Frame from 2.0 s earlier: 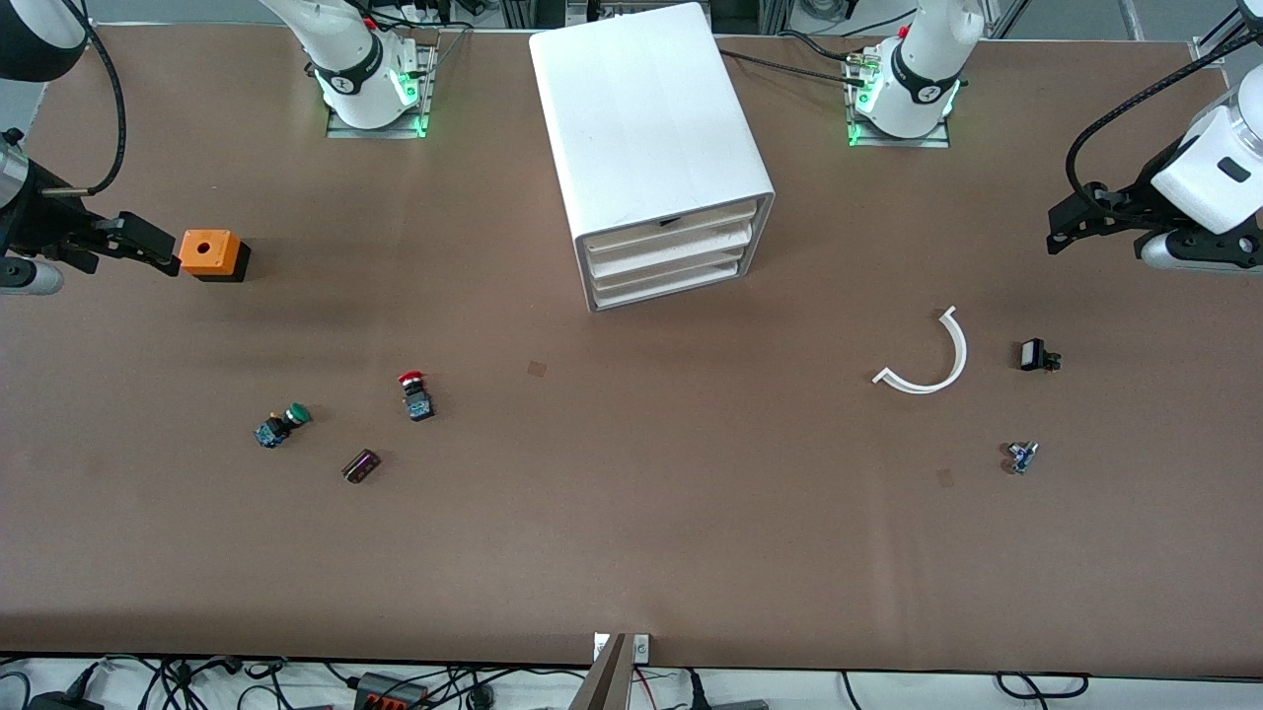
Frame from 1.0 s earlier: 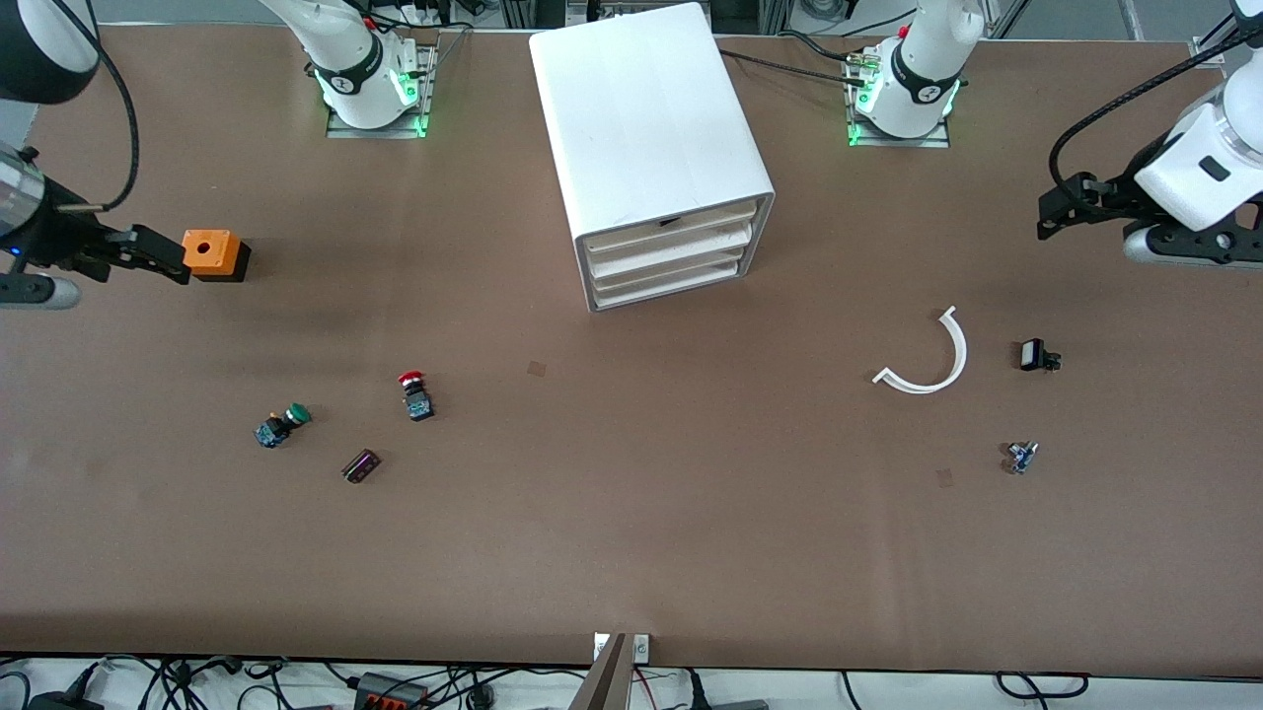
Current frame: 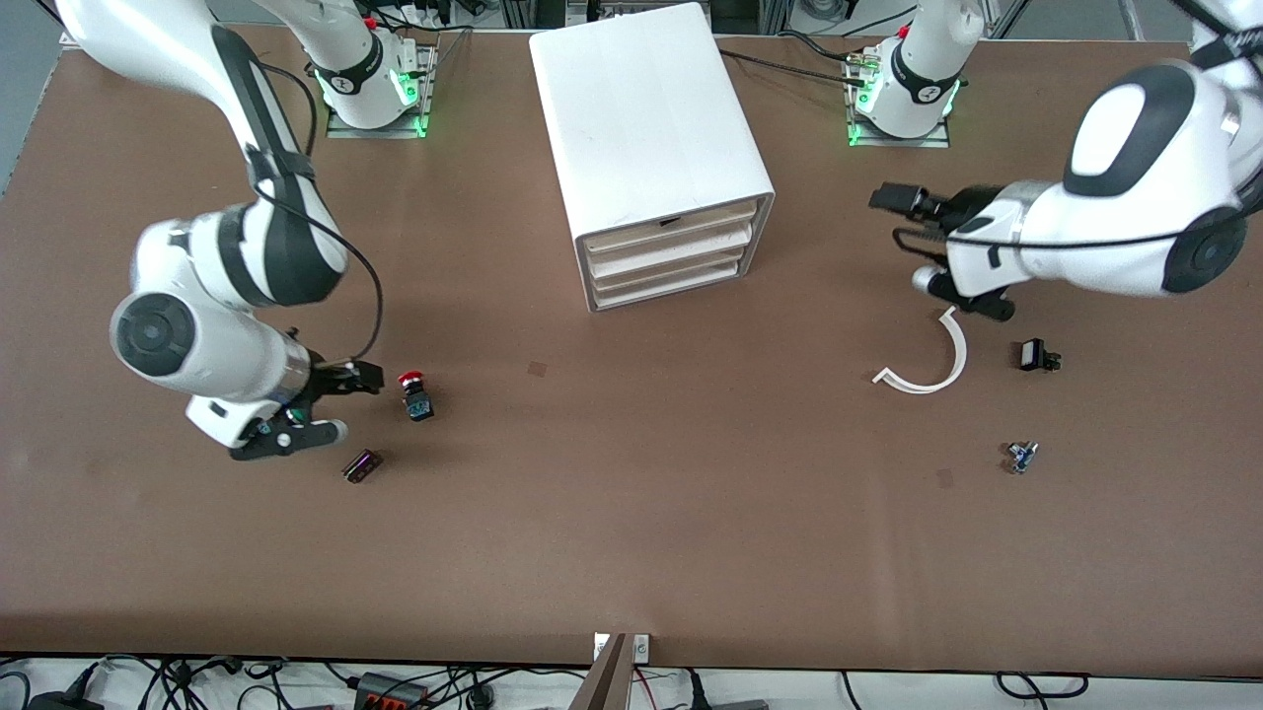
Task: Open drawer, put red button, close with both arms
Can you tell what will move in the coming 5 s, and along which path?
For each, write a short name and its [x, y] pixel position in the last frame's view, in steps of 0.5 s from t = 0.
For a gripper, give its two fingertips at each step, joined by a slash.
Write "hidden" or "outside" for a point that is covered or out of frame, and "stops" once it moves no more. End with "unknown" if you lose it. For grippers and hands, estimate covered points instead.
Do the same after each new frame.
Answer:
white cabinet drawer: [665, 203] [665, 203] [665, 203] [665, 203] [665, 206] [674, 261] [682, 290] stops
robot's left gripper: [871, 200]/[922, 223] [791, 260]/[819, 287] [738, 258]/[747, 285] [706, 245]/[708, 263] [697, 242]/[698, 246] [708, 297]/[709, 301] [727, 336]/[729, 347] [792, 332]/[808, 351] [893, 320]/[937, 337] [971, 352]/[1033, 371] [971, 392]/[1033, 409]
robot's right gripper: [313, 400]/[373, 389] [370, 417]/[423, 406] [397, 412]/[446, 394] [396, 409]/[444, 392] [401, 405]/[437, 392] [404, 412]/[427, 404] [416, 436]/[442, 424] [550, 380]/[577, 368] [639, 337]/[666, 326] [654, 334]/[679, 323] [661, 320]/[686, 311]

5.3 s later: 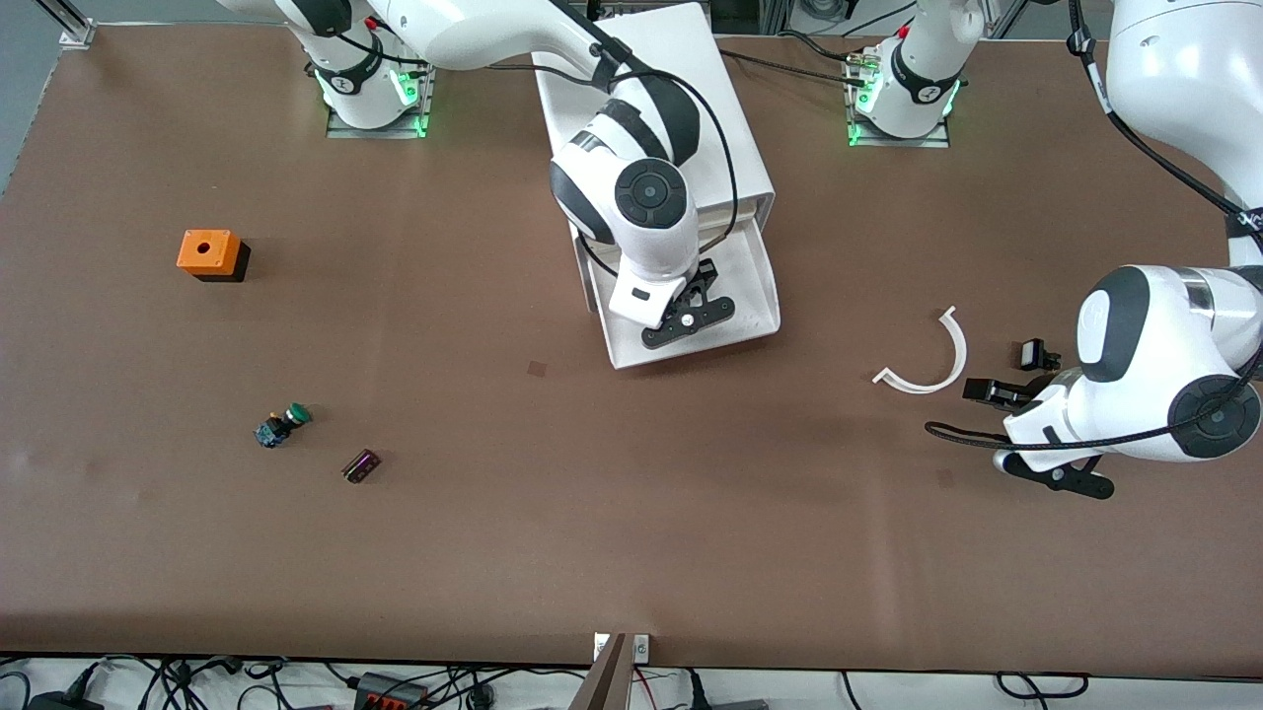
white cabinet drawer: [683, 292] [683, 292] [683, 292] [683, 292] [683, 292] [681, 285] [672, 245] [665, 203] stops
robot's left gripper: [971, 394]/[1033, 410] [973, 397]/[1034, 413] [972, 397]/[1034, 413] [937, 407]/[997, 418] [781, 428]/[839, 423] [695, 390]/[750, 382] [644, 315]/[695, 302] [641, 267]/[694, 256] [652, 272]/[706, 262] [746, 341]/[807, 333] [897, 385]/[964, 386]
robot's right gripper: [657, 311]/[682, 302] [660, 309]/[684, 299] [654, 319]/[705, 298] [585, 359]/[648, 344] [388, 407]/[459, 401] [237, 407]/[310, 407] [145, 375]/[219, 382] [83, 325]/[157, 331] [93, 303]/[167, 305] [100, 278]/[174, 280] [112, 263]/[184, 265]

